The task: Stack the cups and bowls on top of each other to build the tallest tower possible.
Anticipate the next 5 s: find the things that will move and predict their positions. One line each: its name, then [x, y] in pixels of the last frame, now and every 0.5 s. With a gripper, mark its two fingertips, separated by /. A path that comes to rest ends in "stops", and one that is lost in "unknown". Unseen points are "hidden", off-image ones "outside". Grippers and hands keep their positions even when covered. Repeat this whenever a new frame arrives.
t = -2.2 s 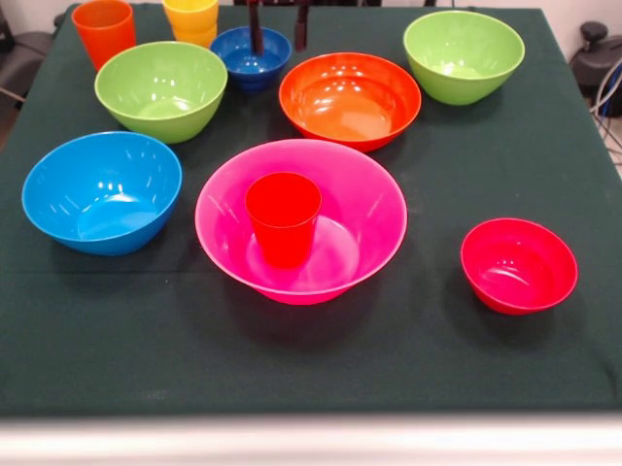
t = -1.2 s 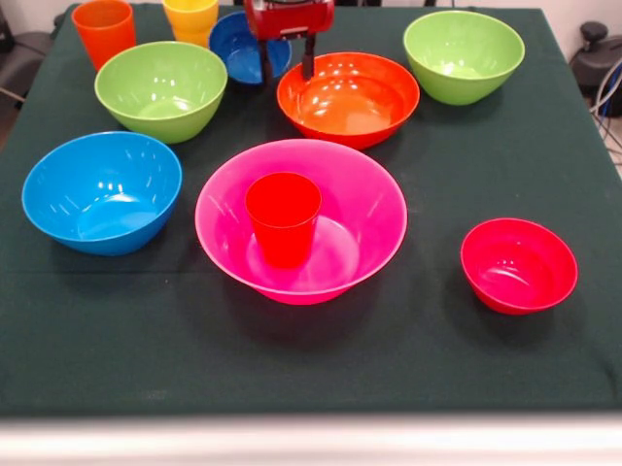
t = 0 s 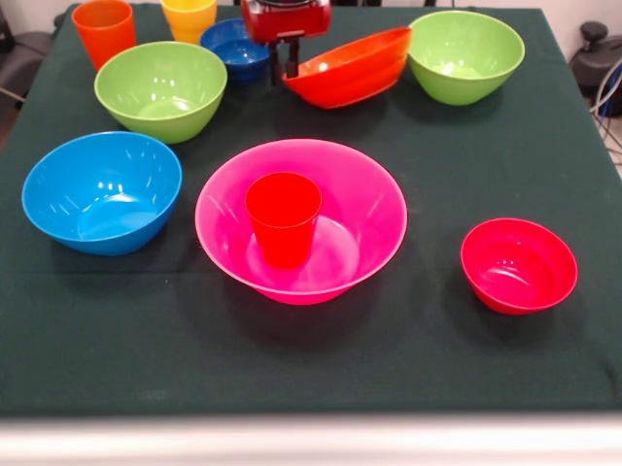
orange shallow bowl: [350, 70] [336, 66] [358, 43] [386, 45] [417, 47] [448, 32] [477, 23] [493, 30] [500, 42] [498, 54] [476, 70]
gripper: [292, 83]/[290, 83] [290, 36]/[290, 36] outside [329, 9]/[329, 9] [359, 24]/[359, 24] [389, 18]/[389, 18] [415, 16]/[415, 16] [425, 31]/[425, 31] [428, 46]/[428, 46] [427, 57]/[427, 57] [398, 87]/[398, 87]

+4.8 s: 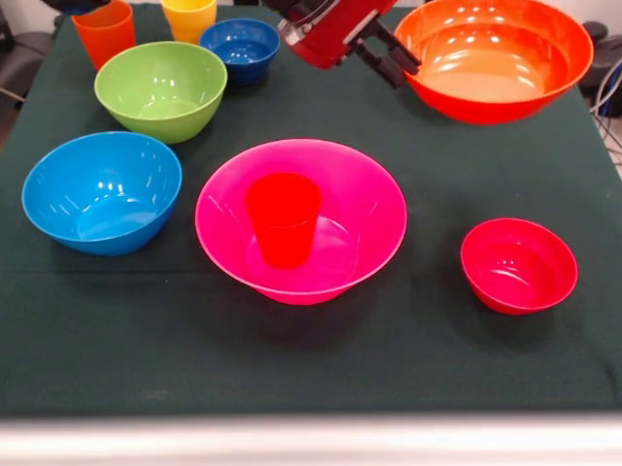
orange shallow bowl: [493, 59] [458, 80] [433, 104] [401, 127] [369, 148] [351, 163] [330, 181] [306, 170] [284, 157] [274, 155] [283, 141]
gripper: [416, 70]/[416, 70] [389, 96]/[389, 96] [363, 121]/[363, 121] [339, 142]/[339, 142] [300, 167]/[300, 167] [287, 187]/[287, 187] [267, 205]/[267, 205] [244, 197]/[244, 197] [218, 182]/[218, 182] [208, 182]/[208, 182] [225, 175]/[225, 175]

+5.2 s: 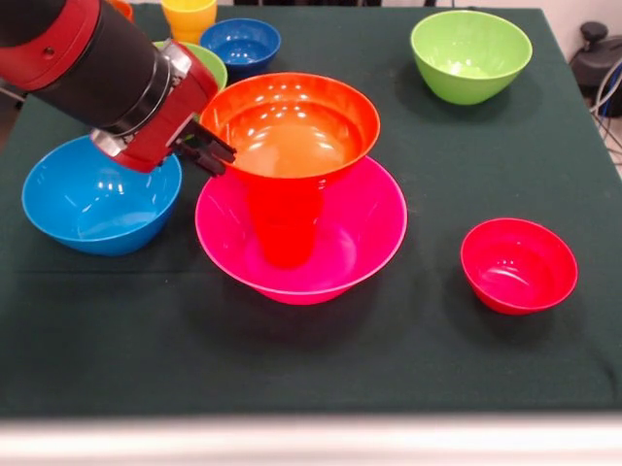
orange shallow bowl: [289, 133] [288, 127] [293, 130] [301, 133] [302, 138] [306, 147] [318, 155] [319, 155] [319, 155] [317, 157] [315, 161]
gripper: [232, 162]/[232, 162] [235, 152]/[235, 152] [236, 161]/[236, 161] [250, 162]/[250, 162] [245, 161]/[245, 161] [251, 168]/[251, 168] [271, 166]/[261, 177] [280, 158]/[250, 192] [270, 167]/[253, 186] [261, 177]/[261, 177] [260, 181]/[260, 181]

